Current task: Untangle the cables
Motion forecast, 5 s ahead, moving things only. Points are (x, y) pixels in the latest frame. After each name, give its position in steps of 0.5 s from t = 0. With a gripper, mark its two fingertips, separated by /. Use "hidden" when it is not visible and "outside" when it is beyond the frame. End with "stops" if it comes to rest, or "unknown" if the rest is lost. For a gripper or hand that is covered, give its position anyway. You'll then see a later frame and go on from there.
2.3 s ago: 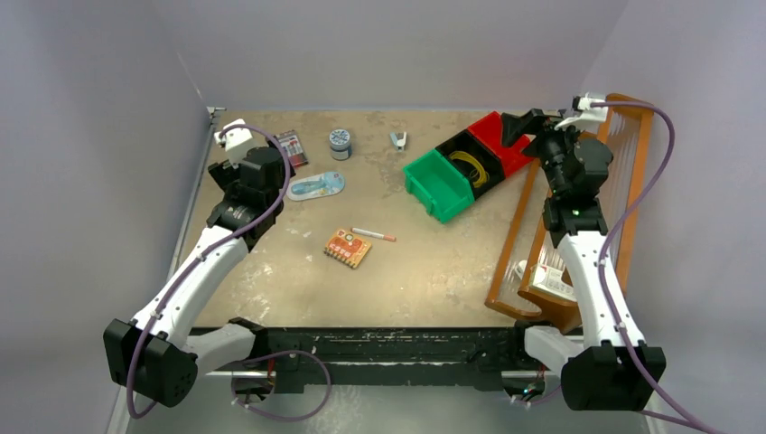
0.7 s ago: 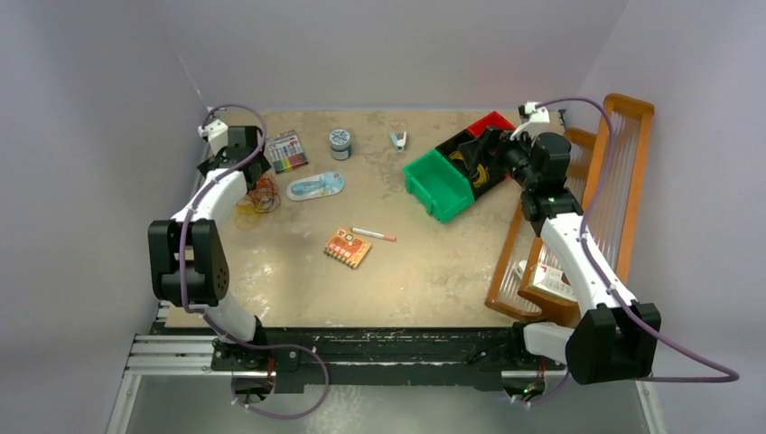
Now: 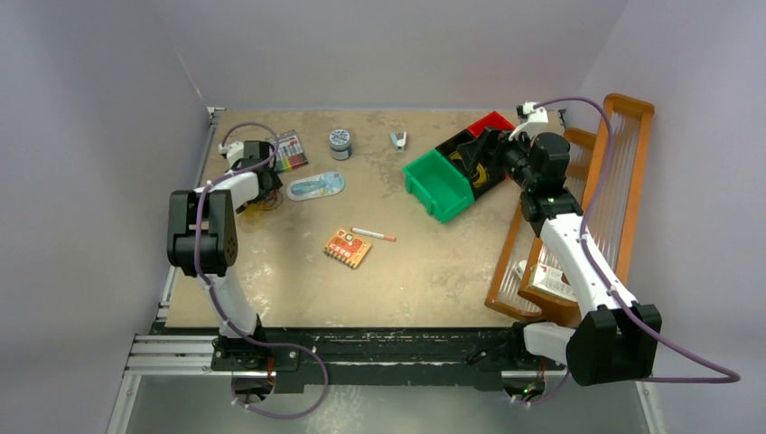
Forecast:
tangled cable bundle: (259, 198) (258, 196) (261, 183) (308, 186) (378, 207) (390, 234) stops
thin orange cable: (263, 194) (262, 194) (265, 182) (312, 184) (381, 205) (392, 233) stops
thin purple cable: (261, 197) (259, 196) (261, 183) (307, 187) (377, 209) (388, 235) stops
robot's left gripper: (241, 206)/(268, 189) (253, 197)/(261, 191) (251, 177)/(253, 176) (311, 162)/(313, 162) (376, 205)/(378, 206) (383, 218)/(394, 222) (363, 194)/(382, 199) (327, 181)/(348, 182) (319, 178)/(341, 180) stops
robot's right gripper: (459, 146)/(489, 145) (459, 146)/(489, 145) (463, 143)/(493, 143) (479, 142)/(511, 146) (477, 145)/(511, 146) (472, 156)/(505, 154) (469, 155)/(500, 154) (443, 157)/(472, 155) (427, 166)/(457, 165) (443, 171)/(474, 169) (432, 179)/(459, 176)

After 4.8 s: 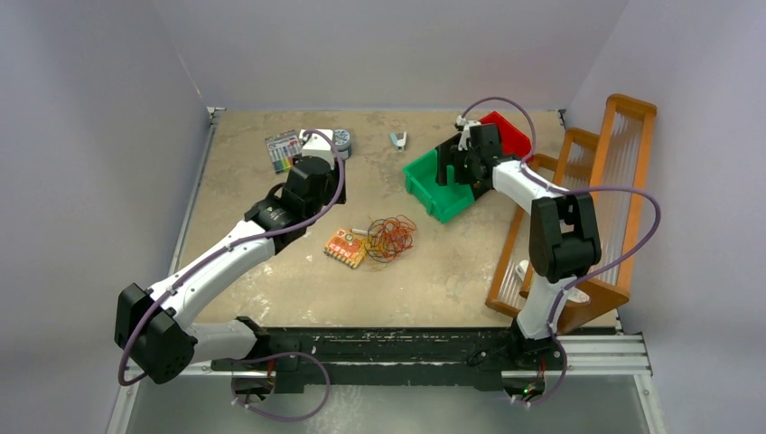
green, black and red bin: (468, 165) (444, 169) (424, 164) stops
coiled yellow cable: hidden (445, 173) (422, 168) stops
thin orange cable: (390, 237) (390, 237) (390, 237) (390, 237) (390, 237) (390, 237) (391, 232) (391, 219) (390, 207) stops
robot's left gripper: (320, 179)/(342, 181) (320, 179)/(342, 181) (320, 179)/(342, 181) (339, 188)/(359, 191) (360, 196)/(378, 199) (360, 195)/(377, 198) (356, 195)/(374, 198) (343, 186)/(363, 188) (340, 179)/(360, 183) (353, 184)/(376, 198) (376, 185)/(398, 202)
robot's right gripper: (438, 180)/(467, 177) (405, 173)/(431, 171) (382, 164)/(406, 160) (404, 172)/(429, 160) (404, 214)/(421, 196) (394, 221)/(404, 208) (399, 215)/(399, 215) (392, 190)/(392, 190) (392, 164)/(392, 164) stops

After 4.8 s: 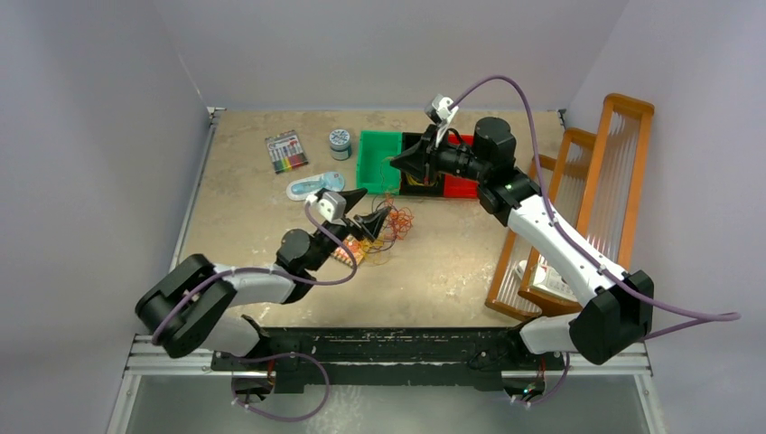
thin orange cable: (390, 205) (390, 205) (392, 189) (400, 168) (412, 142) (424, 117) (416, 121) (404, 126) (385, 129) (383, 131) (382, 142)
robot's left gripper: (368, 189)/(390, 206) (386, 178)/(402, 190) (392, 195)/(398, 200) (392, 219)/(393, 219) (389, 228)/(390, 229) (381, 227)/(386, 230) (366, 213)/(380, 217) (328, 209)/(352, 205) (312, 197)/(339, 193) (305, 194)/(332, 193) (303, 194)/(331, 193)
robot's right gripper: (391, 161)/(391, 161) (388, 165)/(388, 165) (390, 160)/(390, 160) (402, 126)/(402, 126) (435, 91)/(435, 91) (447, 75)/(447, 75) (436, 83)/(436, 83) (421, 90)/(421, 90) (393, 103)/(393, 103) (390, 103)/(390, 103) (391, 114)/(391, 114)

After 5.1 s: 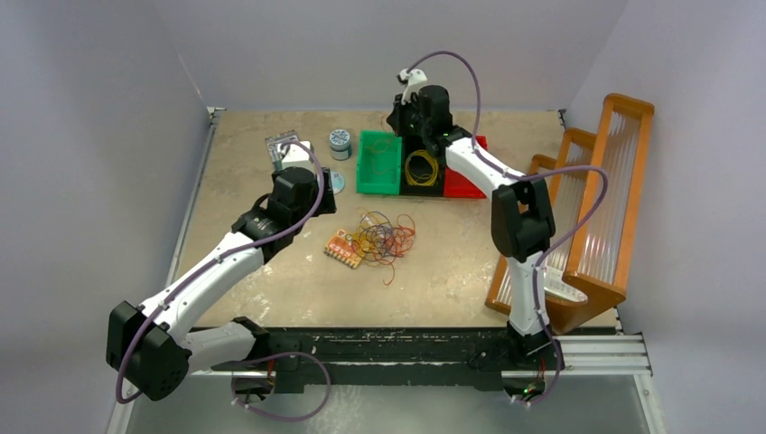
thin orange cable: (382, 146) (379, 165) stops
robot's left gripper: (303, 194)/(331, 193) (304, 195)/(331, 194) (304, 194)/(336, 193) (347, 204)/(372, 209) (368, 218)/(381, 222) (370, 222)/(381, 225) (369, 221)/(382, 225) (367, 228)/(380, 232) (362, 225)/(375, 229) (362, 233)/(375, 237) (358, 224)/(371, 229)
robot's right gripper: (387, 120)/(387, 120) (381, 145)/(384, 144) (383, 132)/(393, 127) (402, 150)/(414, 145) (404, 183)/(414, 179) (403, 187)/(412, 183) (401, 187)/(411, 182) (399, 189)/(409, 185) stops

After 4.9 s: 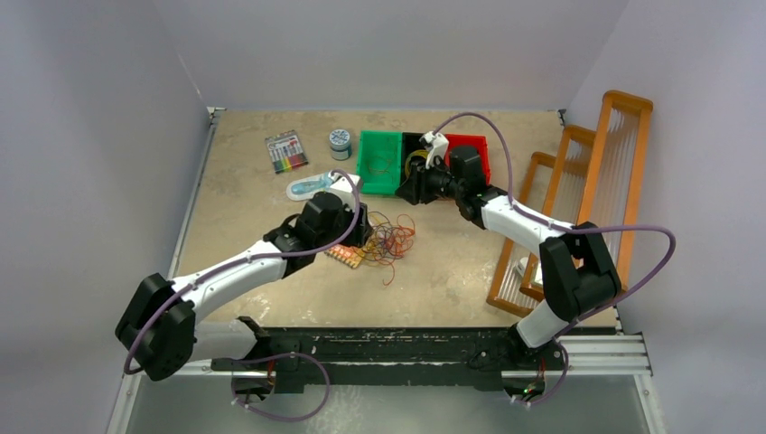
thin purple cable: (379, 237) (379, 237) (379, 237) (379, 237) (379, 237) (377, 227) (377, 220) (377, 218) (375, 214) (378, 199) (399, 161)
robot's left gripper: (359, 226)/(372, 230) (342, 210)/(358, 212) (331, 205)/(348, 205) (325, 205)/(342, 204) (324, 206)/(341, 204) (331, 202)/(350, 202) (340, 208)/(359, 215) (363, 202)/(381, 214) (382, 209)/(390, 214) (386, 220)/(389, 222) (381, 229)/(383, 231)
robot's right gripper: (396, 191)/(405, 187) (382, 213)/(390, 204) (369, 236)/(375, 222) (366, 245)/(371, 231) (370, 235)/(370, 235) (367, 199)/(367, 199) (370, 187)/(370, 187) (366, 190)/(366, 190) (362, 186)/(362, 186) (371, 162)/(371, 162) (407, 121)/(407, 121)

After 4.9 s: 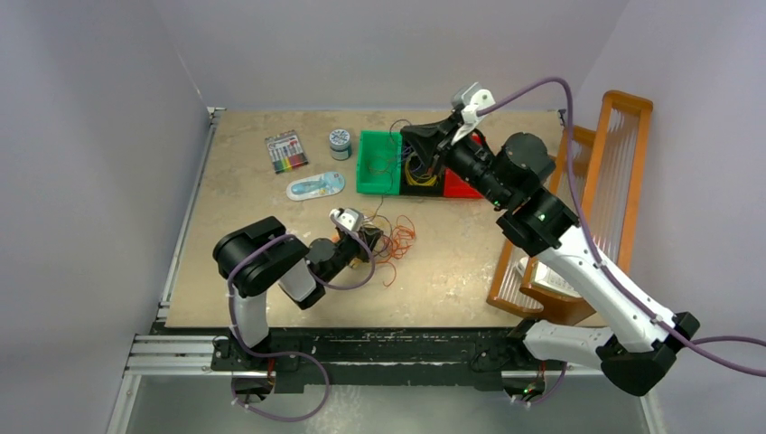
thin purple cable: (394, 165) (436, 134) (447, 118) (453, 113) (462, 115) (472, 117) (480, 119) (477, 123) (470, 138) (467, 148) (464, 158)
robot's left gripper: (382, 229)/(384, 230) (380, 232)/(382, 233) (379, 229)/(382, 231) (368, 210)/(376, 212) (344, 199)/(361, 197) (338, 196)/(356, 195) (335, 199)/(353, 200) (336, 197)/(354, 199) (337, 199)/(355, 200) stops
robot's right gripper: (403, 127)/(403, 127) (443, 86)/(443, 86) (464, 72)/(464, 72) (465, 76)/(465, 76) (476, 81)/(476, 81) (482, 83)/(482, 83) (484, 88)/(484, 88) (484, 91)/(484, 91) (476, 115)/(476, 115) (469, 133)/(469, 133) (466, 144)/(466, 144)

